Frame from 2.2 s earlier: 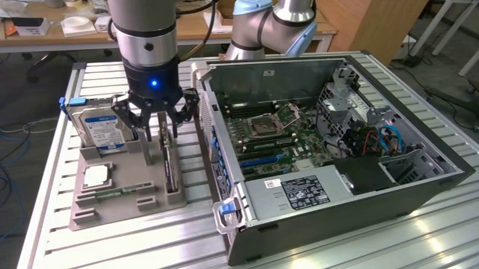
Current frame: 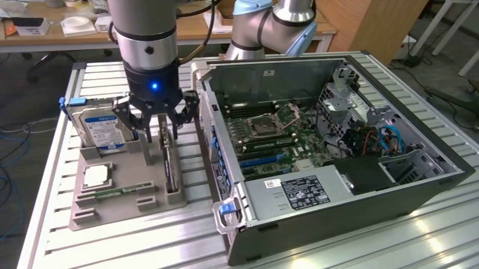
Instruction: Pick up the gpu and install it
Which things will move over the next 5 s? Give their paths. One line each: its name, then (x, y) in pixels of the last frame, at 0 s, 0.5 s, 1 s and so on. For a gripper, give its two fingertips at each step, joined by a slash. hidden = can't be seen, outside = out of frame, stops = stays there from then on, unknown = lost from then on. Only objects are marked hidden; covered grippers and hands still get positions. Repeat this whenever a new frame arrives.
black two-finger gripper: (150, 142)/(176, 138) (150, 143)/(176, 139) (150, 144)/(176, 140) (150, 144)/(176, 141) (150, 145)/(176, 141) (151, 146)/(176, 142) (151, 147)/(176, 143) (151, 148)/(177, 144) (151, 149)/(177, 145) (152, 151)/(177, 148) (152, 154)/(178, 150)

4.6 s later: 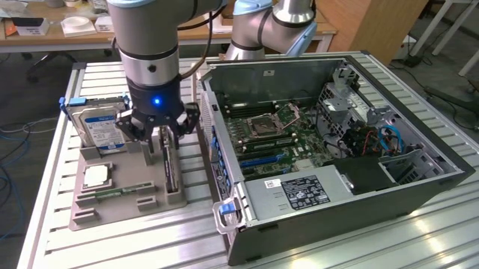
black two-finger gripper: (152, 152)/(177, 148) (152, 154)/(178, 150) (153, 156)/(178, 152) (153, 158)/(178, 154) (153, 160)/(179, 156) (154, 161)/(179, 158) (154, 163)/(179, 159) stops

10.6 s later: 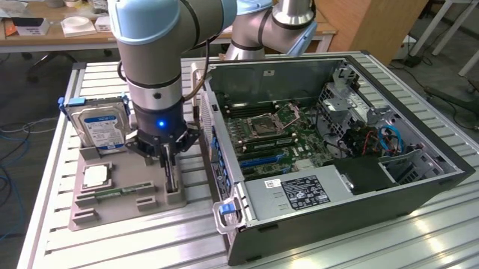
graphics card: (168, 161) (168, 160) (168, 159) (168, 158) (167, 157) (167, 156) (167, 155) (166, 154) stops
black two-finger gripper: (162, 167)/(174, 165) (162, 166)/(174, 164) (162, 165)/(174, 163) (162, 164)/(174, 162) (162, 163)/(173, 160) (161, 161)/(173, 159) (161, 160)/(173, 158) (160, 159)/(172, 157) stops

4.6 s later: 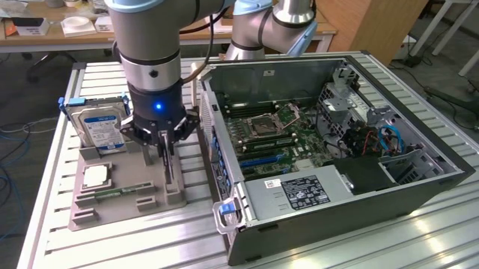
black two-finger gripper: (160, 157)/(172, 155) (160, 156)/(172, 154) (160, 155)/(172, 152) (159, 153)/(171, 151) (159, 152)/(171, 150) (159, 151)/(171, 149) (159, 150)/(171, 148) stops

